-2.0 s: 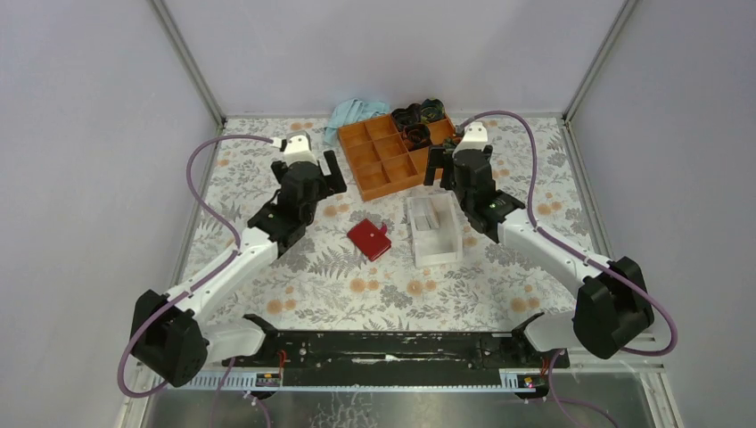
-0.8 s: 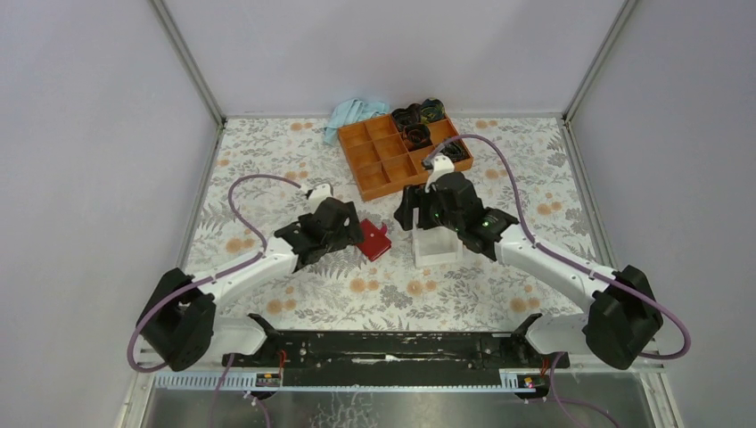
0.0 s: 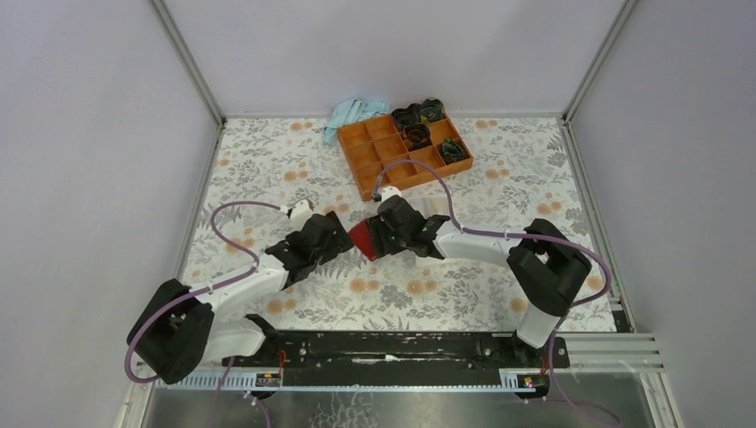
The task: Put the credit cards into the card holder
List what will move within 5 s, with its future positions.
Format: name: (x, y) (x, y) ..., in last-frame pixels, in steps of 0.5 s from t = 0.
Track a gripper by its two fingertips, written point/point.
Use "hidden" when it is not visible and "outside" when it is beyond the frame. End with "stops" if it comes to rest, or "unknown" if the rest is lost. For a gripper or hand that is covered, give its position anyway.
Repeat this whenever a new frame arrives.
red card holder: (370, 240) (370, 240) (370, 240) (369, 240) (367, 239) (364, 239) (361, 239) (359, 239) (357, 239) stops
robot's right gripper: (374, 248)/(391, 241) (371, 243)/(390, 236) (369, 240)/(388, 235) (368, 242)/(387, 238) (372, 243)/(389, 239) (375, 242)/(381, 241) (372, 241)/(372, 241) (365, 238)/(377, 235) (366, 245)/(380, 242) (361, 248)/(371, 247) (361, 248)/(361, 248)

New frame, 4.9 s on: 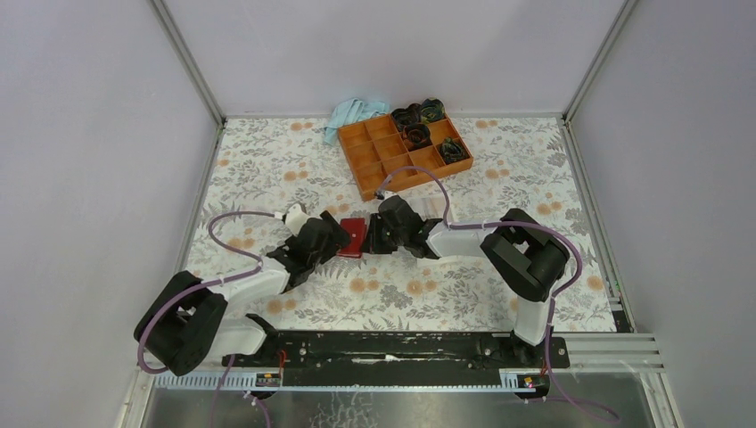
robot's left gripper: (324, 251)/(347, 234) (322, 252)/(345, 235) (318, 239)/(342, 222) (321, 258)/(344, 243) (326, 255)/(354, 250) (326, 238)/(355, 232) (335, 232)/(346, 229) (333, 238)/(333, 238) (325, 242)/(325, 242) stops
robot's right gripper: (361, 249)/(361, 249) (361, 242)/(361, 242) (368, 221)/(368, 221) (357, 220)/(357, 220) (352, 217)/(352, 217) (352, 220)/(352, 220) (349, 223)/(349, 223) (343, 229)/(349, 225) (348, 230)/(360, 224) (357, 235)/(365, 233) (352, 232)/(360, 231)

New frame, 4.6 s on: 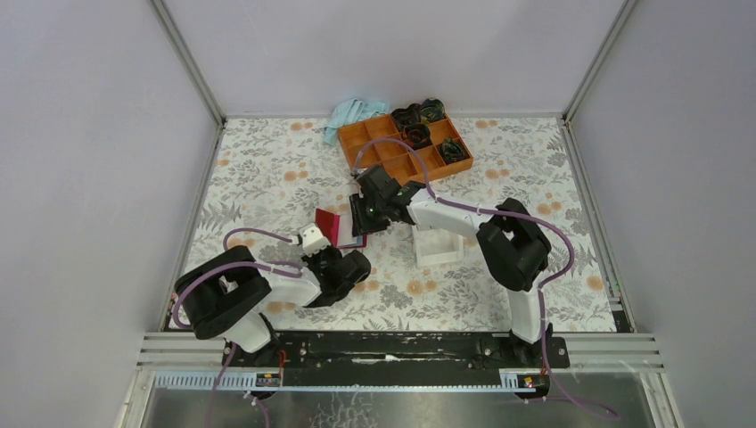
robot's left gripper: (322, 243)/(322, 243) (320, 244)/(320, 244) (320, 244)/(320, 244) (320, 244)/(320, 244) (320, 245)/(320, 245) (319, 245)/(319, 245) (319, 244)/(319, 244) (321, 243)/(321, 243) (330, 238)/(330, 238) (326, 245)/(335, 241) (340, 235)/(351, 231)
robot's right gripper: (354, 234)/(362, 232) (356, 234)/(363, 233) (361, 233)/(363, 233) (360, 233)/(362, 233) (356, 234)/(358, 233) (348, 230)/(349, 230) (340, 228)/(341, 228) (340, 232)/(340, 232) (335, 233)/(335, 233) stops

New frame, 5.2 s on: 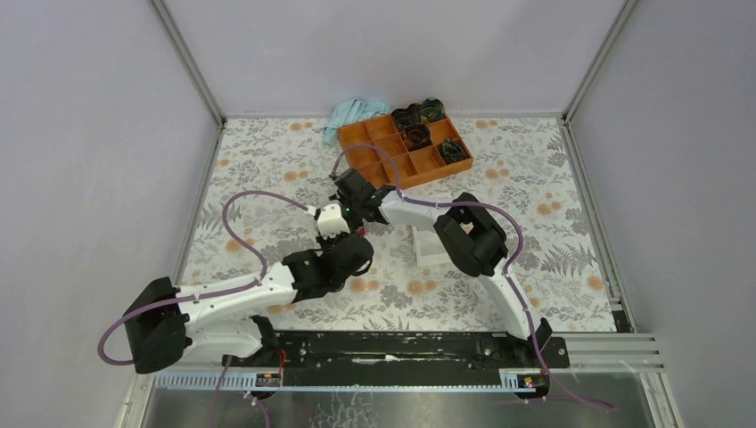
robot's left gripper: (349, 245)/(358, 243) (349, 257)/(356, 256) (349, 252)/(356, 250) (340, 247)/(346, 245) (328, 246)/(334, 244) (312, 253)/(319, 249) (304, 258)/(313, 251) (301, 256)/(309, 248) (305, 252)/(312, 244) (309, 251)/(317, 244) (313, 250)/(320, 243)
robot's right gripper: (333, 234)/(333, 234) (333, 234)/(333, 234) (333, 234)/(333, 234) (332, 234)/(332, 234) (332, 234)/(332, 234) (333, 234)/(333, 234) (333, 234)/(333, 234) (333, 235)/(334, 235) (337, 235)/(340, 234) (341, 235)/(345, 234) (345, 232)/(350, 230)

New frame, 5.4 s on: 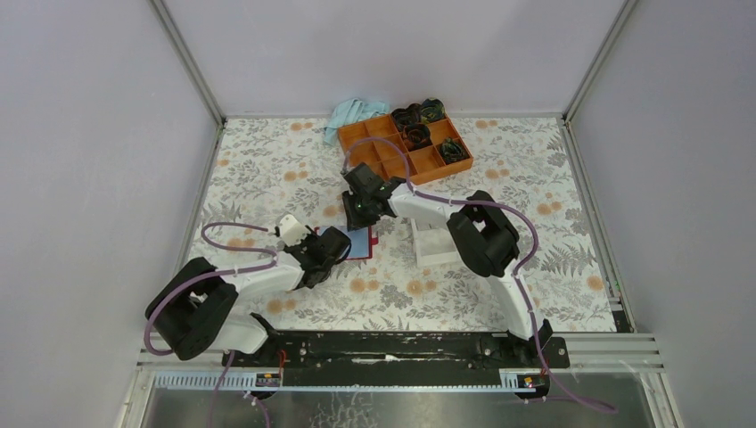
robot's right gripper: (350, 229)/(355, 227) (351, 220)/(357, 218) (362, 198)/(374, 196) (394, 192)/(411, 190) (412, 194)/(436, 192) (419, 199)/(442, 199) (421, 204)/(443, 206) (417, 207)/(437, 211) (418, 206)/(432, 210) stops

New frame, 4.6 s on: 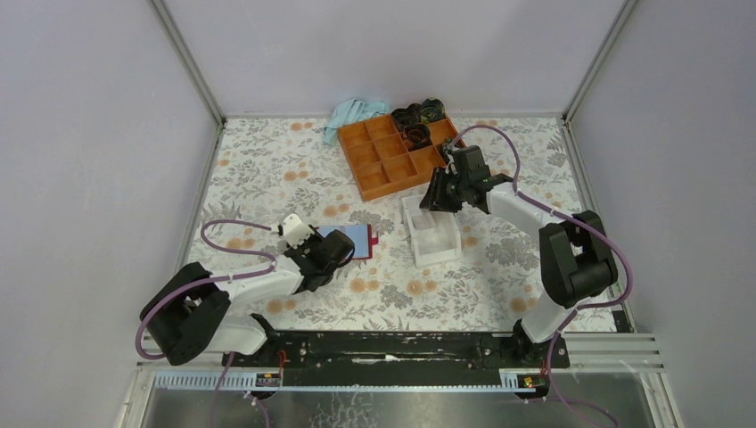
robot's right gripper: (421, 206)/(430, 208) (424, 207)/(431, 208) (425, 203)/(432, 204) (425, 206)/(442, 208) (424, 211)/(445, 210) (416, 210)/(438, 211) (418, 208)/(432, 209) (421, 206)/(427, 207) (426, 206)/(429, 207) stops

